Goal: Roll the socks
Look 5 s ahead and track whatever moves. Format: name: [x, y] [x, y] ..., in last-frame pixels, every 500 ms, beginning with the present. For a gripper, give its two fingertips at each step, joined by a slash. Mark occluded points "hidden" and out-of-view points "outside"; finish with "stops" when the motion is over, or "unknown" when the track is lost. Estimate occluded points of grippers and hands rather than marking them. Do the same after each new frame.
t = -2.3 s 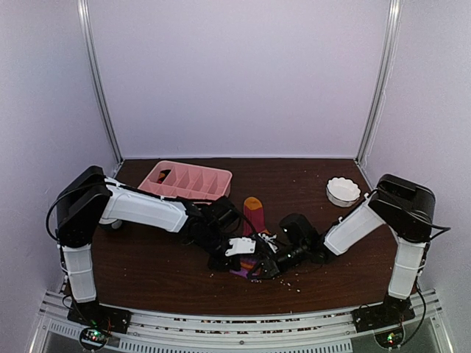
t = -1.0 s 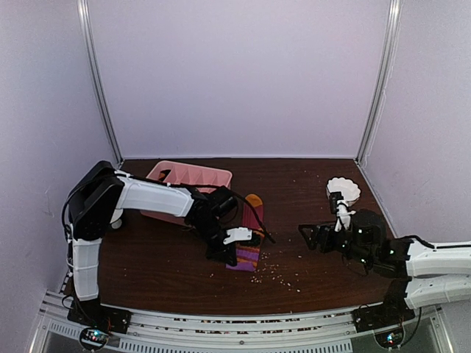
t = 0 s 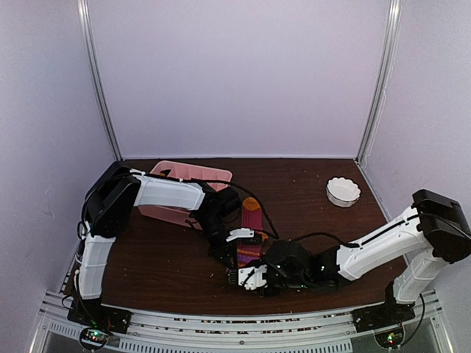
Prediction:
magenta sock with orange toe and purple cuff: [250, 236] [250, 236] [250, 236] [250, 236] [250, 237] [250, 237] [250, 238] [250, 239] [249, 241] [248, 243] [247, 246]
robot's left gripper: [235, 269]/[235, 270] [234, 270]/[234, 270] [234, 269]/[234, 270] [224, 253]/[222, 260] [227, 267]/[223, 275] [234, 270]/[230, 278] [236, 267]/[232, 276] [235, 267]/[231, 276] [234, 268]/[234, 269] [230, 273]/[230, 274] [227, 276]/[227, 276]
robot's right gripper: [241, 283]/[241, 270] [244, 282]/[243, 272] [244, 278]/[244, 275] [242, 275]/[242, 274] [246, 278]/[246, 277] [248, 278]/[248, 277] [248, 278]/[248, 278] [248, 278]/[248, 278] [249, 278]/[249, 278] [264, 279]/[267, 276] [284, 241]/[303, 228]

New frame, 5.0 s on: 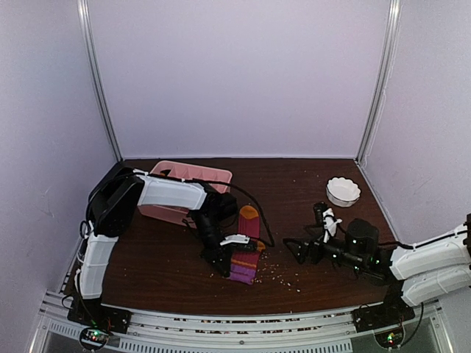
robot's left gripper: [227, 276]/[227, 276] [227, 276]/[227, 276] [226, 276]/[226, 276] [226, 276]/[226, 276] [226, 273]/[226, 276] [223, 253]/[219, 268] [239, 262]/[232, 277] [237, 266]/[236, 270] [237, 271]/[237, 272] stops
robot's right gripper: [284, 241]/[303, 228] [273, 281]/[286, 261] [240, 282]/[246, 265] [240, 280]/[242, 275] [243, 275]/[244, 275] [247, 273]/[248, 273] [246, 272]/[246, 271] [247, 272]/[247, 272] [251, 272]/[252, 271] stops

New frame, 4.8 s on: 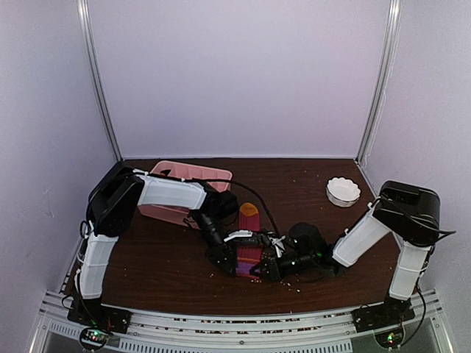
robot's left gripper: [236, 271]/[234, 276] [235, 272]/[235, 272] [232, 268]/[232, 268] [230, 269]/[230, 269] [229, 270]/[229, 270] [229, 270]/[229, 270] [228, 270]/[228, 270] [226, 271]/[226, 271] [226, 271]/[226, 271] [224, 265]/[224, 270] [212, 218]/[215, 239]
robot's right gripper: [250, 273]/[251, 273] [248, 271]/[254, 268] [264, 279]/[280, 264] [286, 265]/[306, 244] [246, 285]/[248, 266] [244, 278]/[243, 268] [243, 278]/[243, 266] [241, 276]/[241, 264] [243, 272]/[242, 266] [243, 273]/[243, 272] [241, 280]/[241, 279]

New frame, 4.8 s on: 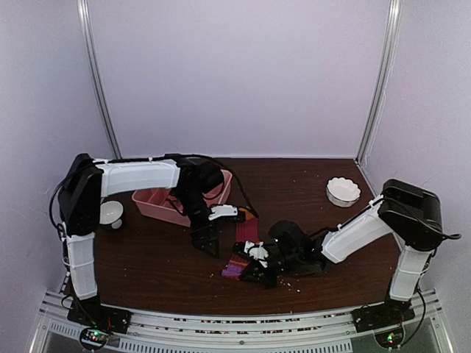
magenta sock with orange toe and purple cuff: [244, 245] [245, 245] [253, 249] [255, 249] [257, 248] [257, 248] [256, 249] [251, 249] stops
pink divided tray: [183, 194] [185, 197] [197, 210] [191, 208] [181, 202] stops
robot's left gripper: [217, 237]/[217, 257] [219, 230]/[216, 251] [237, 224]/[236, 248] [217, 208]/[219, 232] [236, 177]/[241, 200] [267, 223]/[269, 245] [255, 215]/[258, 237] [250, 212]/[253, 235] [241, 180]/[248, 206] [239, 246]/[234, 262] [244, 266]/[241, 277]
robot's right gripper: [241, 280]/[241, 279] [245, 280]/[246, 279] [250, 281]/[250, 280] [250, 280]/[250, 280] [255, 282]/[255, 281] [254, 282]/[254, 282] [254, 281]/[254, 280] [255, 281]/[256, 281] [252, 280]/[252, 280] [256, 281]/[256, 281] [256, 281]/[256, 281]

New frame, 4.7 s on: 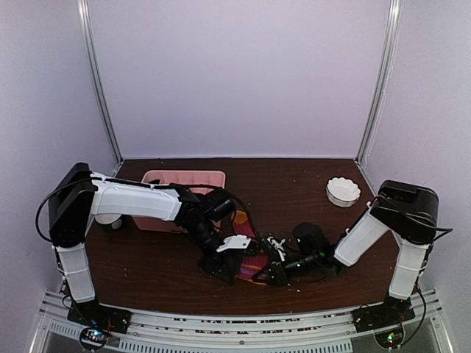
robot's left gripper: [239, 272]/[233, 283] [247, 268]/[244, 278] [246, 274]/[245, 276] [245, 276]/[245, 277] [242, 278]/[242, 278] [244, 280]/[244, 280] [245, 280]/[245, 280] [245, 280]/[245, 280] [245, 280]/[245, 280] [242, 274]/[242, 278] [239, 249]/[231, 269]
robot's right gripper: [256, 281]/[256, 281] [255, 282]/[255, 281] [255, 281]/[255, 281] [263, 283]/[266, 281] [273, 261]/[288, 248] [284, 271]/[301, 254] [264, 291]/[268, 273] [257, 292]/[257, 279] [254, 288]/[253, 277] [251, 281]/[251, 279] [251, 282]/[251, 280]

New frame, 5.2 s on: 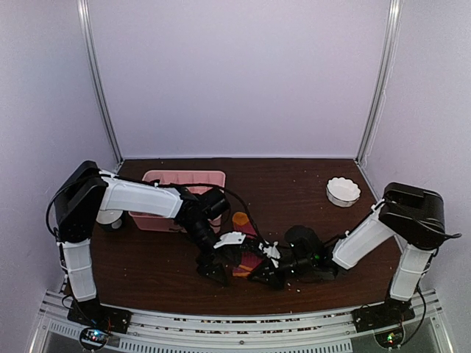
robot's left gripper: [237, 263]/[227, 284] [246, 258]/[240, 273] [246, 267]/[244, 271] [246, 272]/[246, 274] [240, 274]/[239, 275] [240, 275]/[240, 276] [239, 274]/[239, 275] [239, 273]/[239, 275] [231, 238]/[229, 258] [224, 223]/[225, 248] [244, 261]/[236, 281]
robot's right gripper: [249, 280]/[250, 279] [249, 278]/[250, 277] [249, 277]/[250, 276] [257, 277]/[261, 273] [281, 268]/[298, 253] [270, 273]/[289, 248] [245, 289]/[248, 274] [245, 279]/[245, 275] [245, 277]/[246, 275] [250, 275]/[250, 274] [251, 272]/[251, 271]

